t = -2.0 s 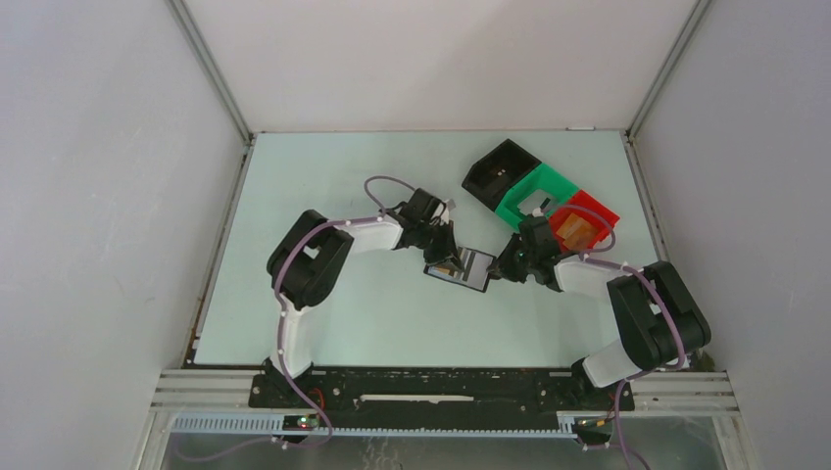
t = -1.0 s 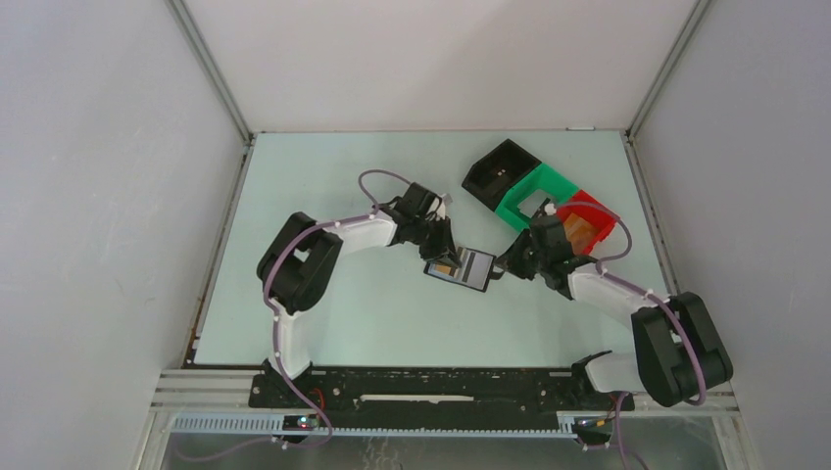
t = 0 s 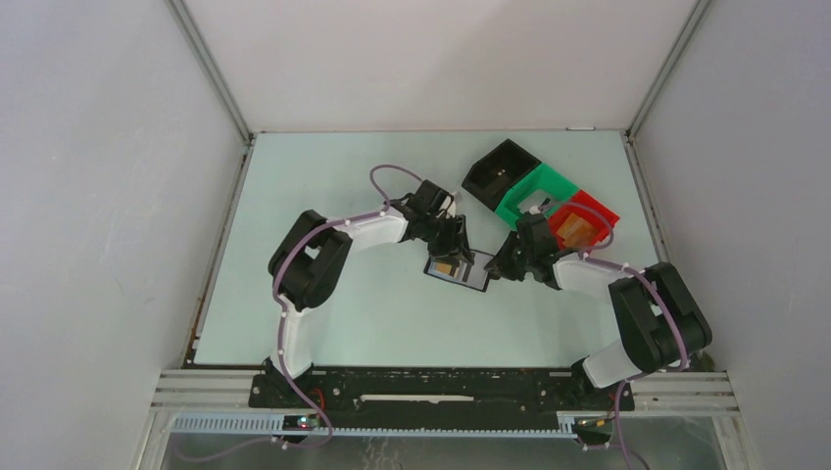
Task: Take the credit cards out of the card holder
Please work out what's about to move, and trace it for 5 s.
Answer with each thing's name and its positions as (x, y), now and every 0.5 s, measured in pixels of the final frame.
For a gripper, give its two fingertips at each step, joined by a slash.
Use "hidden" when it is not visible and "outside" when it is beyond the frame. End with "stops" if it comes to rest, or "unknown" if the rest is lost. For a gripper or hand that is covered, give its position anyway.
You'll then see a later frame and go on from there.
silver credit card: (474, 270) (474, 270) (474, 270) (474, 270) (473, 268) (472, 266) (471, 265) (466, 263) (460, 260) stops
robot's left gripper: (460, 264)/(473, 262) (463, 265)/(476, 262) (461, 266)/(475, 264) (461, 268)/(471, 267) (463, 266)/(464, 266) (461, 264)/(466, 262) (460, 261)/(460, 261) (454, 257)/(454, 257) (447, 256)/(447, 256) stops
robot's right gripper: (487, 267)/(488, 268) (485, 265)/(487, 266) (484, 268)/(486, 269) (481, 266)/(483, 267) (480, 265)/(482, 266) (479, 264)/(481, 265) (479, 264)/(481, 265) (479, 265)/(481, 265) (480, 264)/(481, 265) (473, 261)/(475, 262) (464, 265)/(465, 266)

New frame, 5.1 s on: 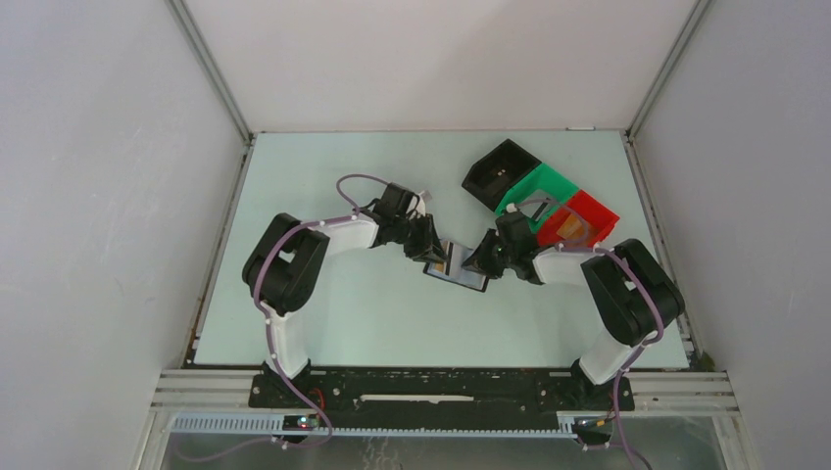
silver credit card: (458, 260) (457, 260) (455, 255) (460, 237) (468, 223) (496, 208) (530, 196) (536, 203) (537, 208) (536, 210) hidden
robot's left gripper: (444, 260)/(447, 259) (446, 262)/(447, 262) (447, 257)/(447, 257) (452, 239)/(452, 239) (460, 225)/(460, 225) (454, 228)/(460, 224) (431, 219)/(442, 214) (425, 225)/(436, 220) (424, 227)/(435, 223) (421, 234)/(433, 230) (432, 250)/(444, 249)
robot's right gripper: (463, 265)/(465, 266) (462, 265)/(464, 266) (480, 246)/(488, 252) (481, 225)/(491, 235) (470, 222)/(474, 226) (480, 221)/(480, 221) (535, 187)/(535, 187) (548, 191)/(548, 191) (551, 209)/(551, 209) (526, 195)/(543, 206) (500, 229)/(506, 232)

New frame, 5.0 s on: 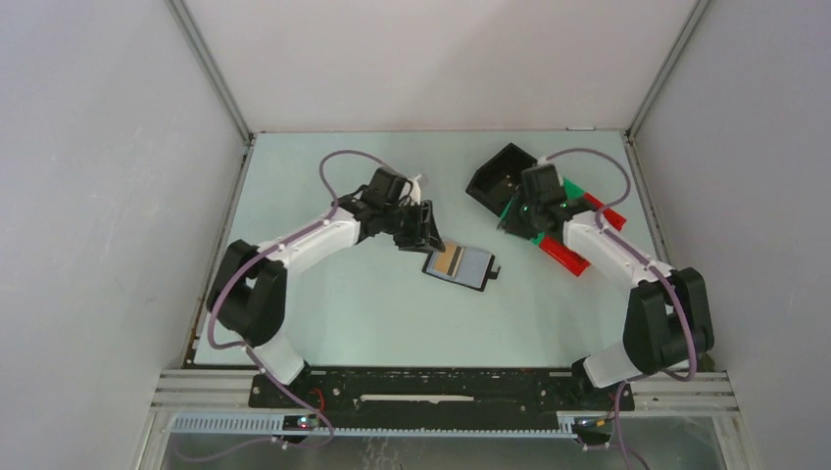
gold credit card: (448, 258) (448, 258) (448, 258) (448, 258) (448, 258) (453, 260) (454, 261) (455, 261) (460, 261) (469, 264) (468, 265)
robot's right gripper: (500, 228)/(507, 231) (473, 259)/(473, 259) (479, 267)/(479, 267) (481, 266)/(481, 266) (474, 260)/(477, 262) (461, 259)/(465, 262) (463, 265)/(466, 268) (462, 263)/(464, 265) (472, 266)/(472, 266) (479, 266)/(481, 268) (473, 263)/(478, 268)

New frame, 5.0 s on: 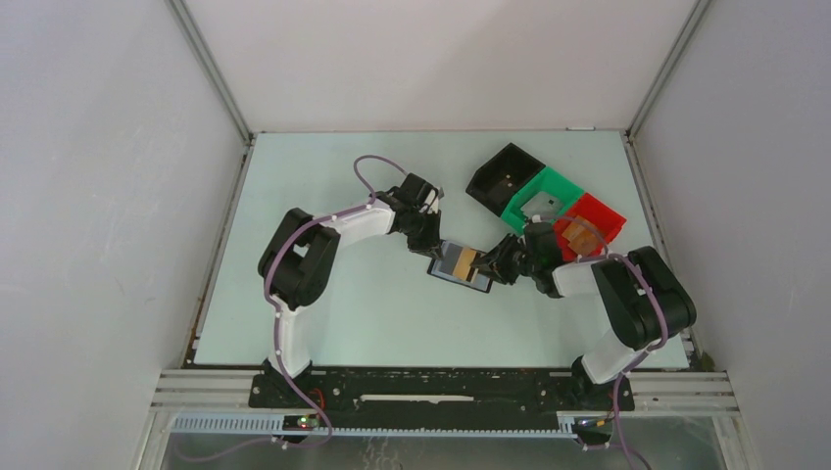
gold credit card: (467, 265) (467, 264) (491, 264) (520, 240) (579, 234) stops
robot's right gripper: (473, 263)/(478, 268) (478, 264)/(478, 264) (497, 267)/(497, 267) (526, 238)/(526, 238) (591, 233)/(591, 233) (596, 226)/(596, 226) (576, 215)/(586, 220) (525, 244)/(534, 248) (484, 263)/(488, 265) stops

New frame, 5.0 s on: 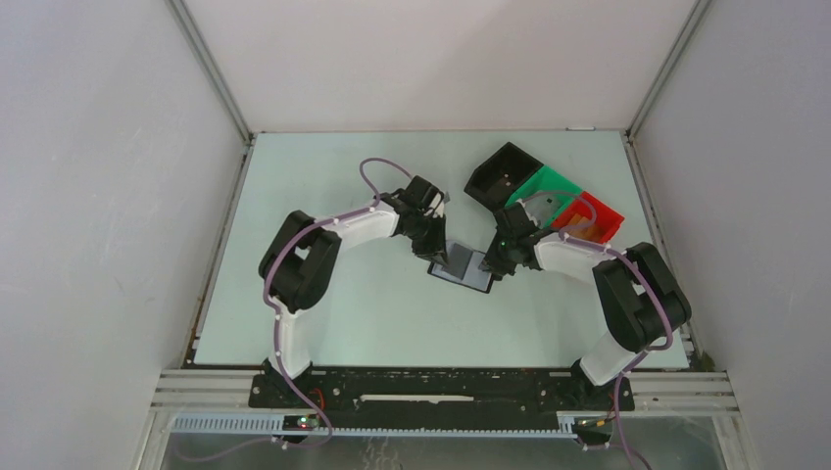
robot's left gripper: (448, 263)/(448, 263) (452, 262)/(452, 262) (454, 265)/(454, 265) (461, 268)/(463, 268) (471, 271)/(474, 271) (463, 263)/(467, 263) stops
robot's right gripper: (482, 267)/(484, 268) (482, 267)/(484, 268) (484, 261)/(489, 263) (481, 257)/(485, 260) (495, 268)/(499, 271) (500, 259)/(502, 261) (488, 272)/(488, 273) (489, 271)/(491, 272) (489, 271)/(491, 272) (486, 269)/(489, 270) (483, 267)/(486, 268)

